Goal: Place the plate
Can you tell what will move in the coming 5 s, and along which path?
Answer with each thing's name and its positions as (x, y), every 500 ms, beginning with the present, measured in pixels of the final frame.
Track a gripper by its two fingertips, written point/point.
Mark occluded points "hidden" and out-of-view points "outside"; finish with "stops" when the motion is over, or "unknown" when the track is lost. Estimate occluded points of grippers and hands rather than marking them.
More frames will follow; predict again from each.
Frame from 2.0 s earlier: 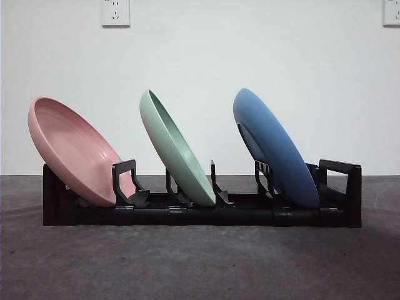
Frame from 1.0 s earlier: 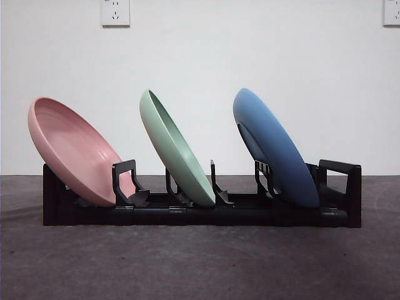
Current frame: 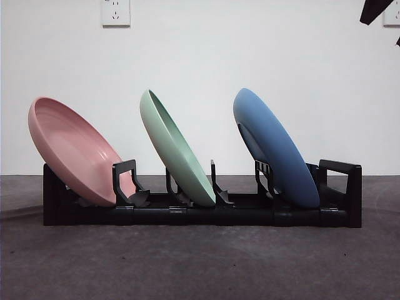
blue plate: (277, 148) (277, 148) (276, 148) (272, 134) (262, 57) (264, 39) (264, 131) (229, 208) (198, 262) (196, 266) (196, 266)
right gripper: (364, 24)/(398, 45) (294, 43)/(331, 64) (231, 90)/(262, 101) (238, 93)/(242, 90) (229, 23)/(234, 21) outside (244, 140)/(250, 132) (189, 213)/(196, 204) (118, 292)/(149, 273) outside outside

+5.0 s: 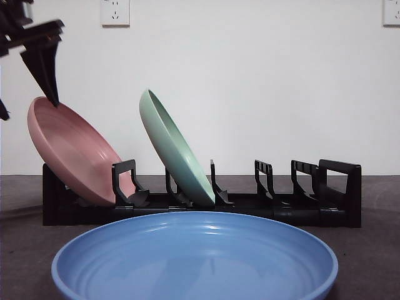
pink plate: (81, 152) (70, 136) (48, 101) (37, 89) (60, 160) (141, 227) (186, 254) (194, 257) stops
left gripper: (6, 119)/(56, 106) (34, 96)/(40, 94) (0, 67)/(3, 65) outside outside (62, 221)/(71, 217) (59, 239)/(100, 227) (16, 172)/(48, 155) outside outside outside
right gripper: outside outside outside outside outside outside outside outside outside (141, 70)/(177, 81) (130, 103)/(155, 103)

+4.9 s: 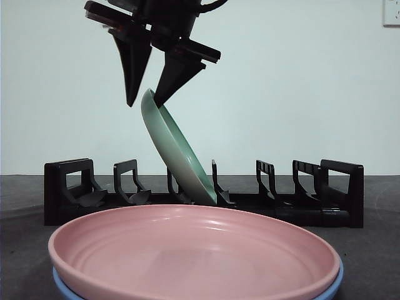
green plate: (178, 149) (169, 117) (160, 42) (249, 57) (231, 152) (205, 202) (197, 233) (196, 246) stops
right gripper: (130, 106)/(157, 107) (133, 80)/(140, 78) outside (214, 1)/(219, 0) (186, 133)/(193, 126) (143, 200)/(153, 190) (66, 189)/(125, 183) (170, 118)/(224, 118) (297, 71)/(312, 74) (311, 71)/(315, 73) (311, 71)/(315, 73)

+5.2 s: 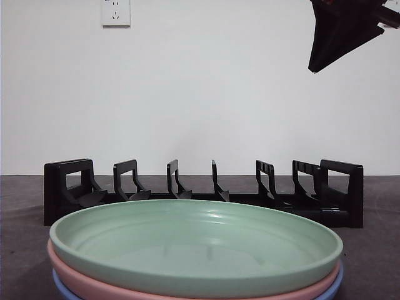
right gripper: (311, 71)/(315, 73) (311, 71)/(315, 73) (314, 54)/(318, 56) (362, 27)/(366, 29) outside outside outside outside outside outside outside

